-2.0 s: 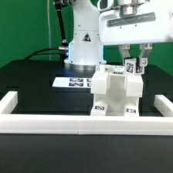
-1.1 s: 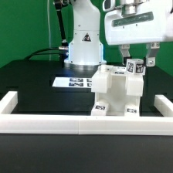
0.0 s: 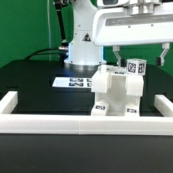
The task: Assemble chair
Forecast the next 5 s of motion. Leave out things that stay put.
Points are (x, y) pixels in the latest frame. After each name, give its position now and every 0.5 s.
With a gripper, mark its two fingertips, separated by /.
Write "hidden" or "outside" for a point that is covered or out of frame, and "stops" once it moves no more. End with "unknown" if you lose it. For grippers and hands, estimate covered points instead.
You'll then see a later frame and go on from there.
white chair assembly: (118, 91) (118, 91) (118, 91) (119, 91) (122, 90) (123, 90) (124, 90) stops
gripper: (125, 66)/(156, 65) (125, 66)/(153, 65) (130, 66)/(147, 65) (131, 66)/(144, 66) (130, 67)/(144, 67) (130, 66)/(143, 66) (124, 66)/(150, 65) (123, 49)/(151, 46) (125, 50)/(154, 47) (126, 46)/(155, 43) (124, 48)/(154, 46)

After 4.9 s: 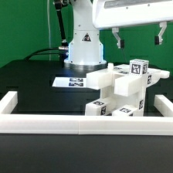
gripper: (125, 47)/(155, 45) (124, 50)/(150, 48) (122, 52)/(147, 50) (120, 55)/(143, 54) (117, 63)/(140, 63) (116, 71)/(138, 71) (115, 73)/(137, 73) (116, 78)/(138, 79) (116, 79)/(138, 80) (119, 80)/(141, 81) (120, 80)/(142, 81)

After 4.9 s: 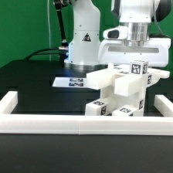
gripper: (120, 80)/(142, 80) (120, 80)/(141, 81) (119, 80)/(141, 81) (119, 82)/(140, 83) (118, 84)/(138, 86) (126, 85)/(130, 85) (128, 85)/(128, 85) (121, 84)/(132, 85) (114, 81)/(135, 81) (113, 82)/(135, 83) (112, 84)/(134, 85)

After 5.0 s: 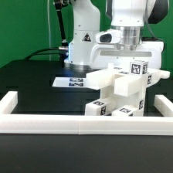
white tagged cube nut: hidden hidden hidden hidden hidden hidden hidden hidden hidden (121, 67) (112, 64)
gripper: (112, 84)/(134, 85) (111, 86)/(133, 86) (111, 88)/(133, 89) (111, 89)/(133, 90) (111, 89)/(133, 90) (111, 90)/(133, 90) (115, 90)/(128, 90) (115, 90)/(129, 90) (116, 89)/(129, 90) (117, 74)/(130, 73) (106, 64)/(120, 63)

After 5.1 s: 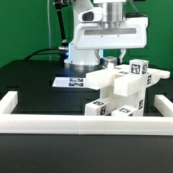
white tagged cube nut: (110, 63) (110, 66) (104, 61) (105, 57) (109, 53) (112, 52) (112, 54) (112, 56) (111, 58) (111, 59) (111, 59)
gripper: (103, 64)/(116, 64) (103, 67)/(117, 67) (96, 63)/(110, 62) (97, 55)/(113, 55) (101, 52)/(117, 51) (104, 54)/(120, 54) (103, 56)/(119, 56) (102, 58)/(118, 57) (102, 60)/(118, 60) stops

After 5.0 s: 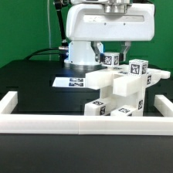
white chair assembly: (124, 90) (124, 90) (124, 90) (125, 90) (125, 90) (126, 89) (128, 90) stops
white tagged cube nut: (138, 68) (138, 68) (138, 67) (139, 67) (139, 67) (141, 67) (142, 68) stops
gripper: (102, 61)/(118, 61) (102, 61)/(118, 61) (102, 61)/(119, 61) (103, 61)/(119, 61) (105, 60)/(120, 62) (108, 60)/(120, 62) (111, 61)/(120, 62) (107, 60)/(125, 62) (104, 60)/(129, 61) (102, 61)/(129, 61) (110, 61)/(121, 61)

